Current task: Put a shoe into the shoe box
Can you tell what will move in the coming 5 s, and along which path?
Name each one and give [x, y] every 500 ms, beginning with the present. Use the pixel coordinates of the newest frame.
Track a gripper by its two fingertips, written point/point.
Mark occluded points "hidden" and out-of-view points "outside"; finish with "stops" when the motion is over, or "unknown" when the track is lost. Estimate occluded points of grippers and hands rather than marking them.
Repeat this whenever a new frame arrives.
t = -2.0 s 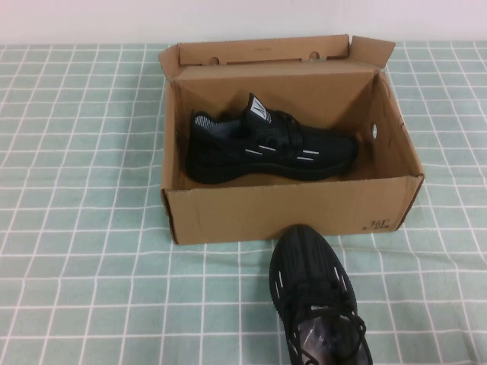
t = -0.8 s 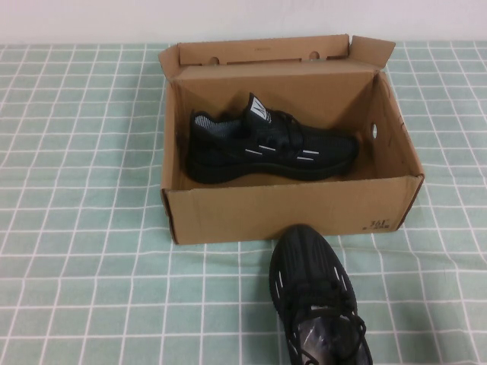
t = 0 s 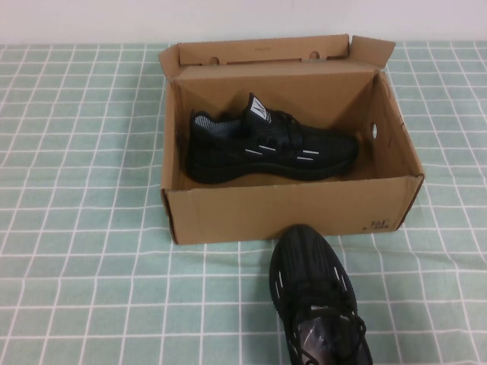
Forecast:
black sneaker: [320, 307] [320, 307] [320, 307] [320, 307] [320, 307] [320, 307] [320, 307] [319, 308] [328, 263] [353, 225] [369, 219]
left gripper: outside outside outside outside outside outside outside outside [24, 230]/[27, 239] [63, 202]/[68, 213] [129, 195]/[129, 218]
right gripper: outside outside outside [434, 181]/[436, 167] [379, 247]/[383, 234] [305, 318]/[315, 302] [302, 338]/[321, 320] [307, 344]/[327, 328] [348, 276]/[357, 259] [389, 221]/[392, 201] [412, 211]/[414, 192]

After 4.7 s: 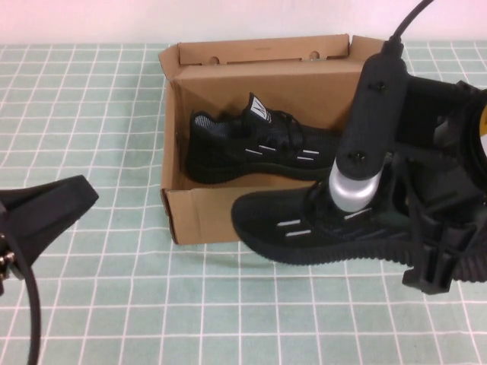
black sneaker: [365, 221] [371, 219] [374, 218] [376, 221] [382, 220] [380, 214] [383, 230] [386, 251] [384, 261] [369, 259] [336, 227]
left gripper: [88, 184]/[95, 196] [156, 202]/[152, 232] [205, 200]/[196, 242] [236, 176]/[226, 220] [288, 176]/[264, 220] [291, 177]/[265, 221] [289, 192]/[267, 223] [287, 210]/[269, 226] [284, 211]/[269, 222] [274, 201]/[261, 208] [235, 174]/[219, 181]
right gripper: [399, 213]/[402, 194] [421, 211]/[423, 191] [434, 210]/[435, 189] [434, 212]/[436, 191] [438, 212]/[439, 191] [438, 206]/[439, 185] [429, 225]/[434, 201] [419, 250]/[427, 220] [431, 232]/[443, 201] [472, 178]/[468, 166] [416, 158]/[416, 142]

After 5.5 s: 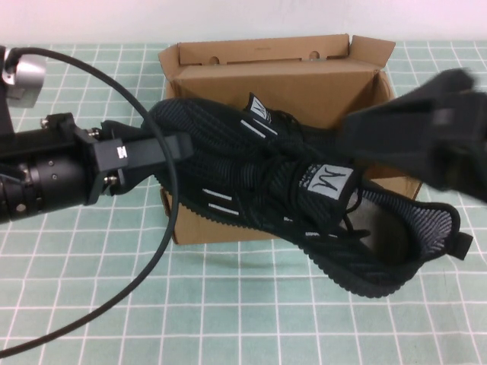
black sneaker: [303, 193] [303, 194] [299, 193] [297, 193] [300, 207] [321, 220] [341, 178] [327, 99] [288, 107] [292, 129] [288, 146]
left gripper: [191, 146]/[171, 152] [193, 146]/[172, 152] [190, 146]/[170, 152] [195, 146]/[173, 148] [199, 153]/[179, 149] [187, 186]/[178, 179] [150, 227]/[144, 218] [85, 240]/[79, 227] [15, 272]/[11, 260] [14, 272]/[10, 259] [12, 271]/[8, 258]
right gripper: [338, 144]/[345, 125] [271, 162]/[280, 145] [241, 161]/[252, 146] [246, 174]/[253, 158] [263, 205]/[270, 189] [286, 231]/[298, 215] [309, 189]/[319, 173] [298, 97]/[306, 82] [250, 101]/[256, 86] [261, 118]/[266, 105] [262, 134]/[266, 121]

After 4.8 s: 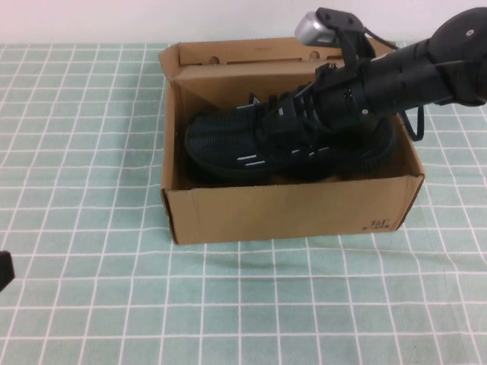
black sneaker: [289, 143] [286, 150] [278, 169] stops
right gripper: [263, 131]/[268, 117] [259, 140]/[264, 126] [269, 161]/[272, 144] [286, 149]/[285, 135] [303, 136]/[297, 125] [403, 70]/[394, 50] outside outside outside outside outside

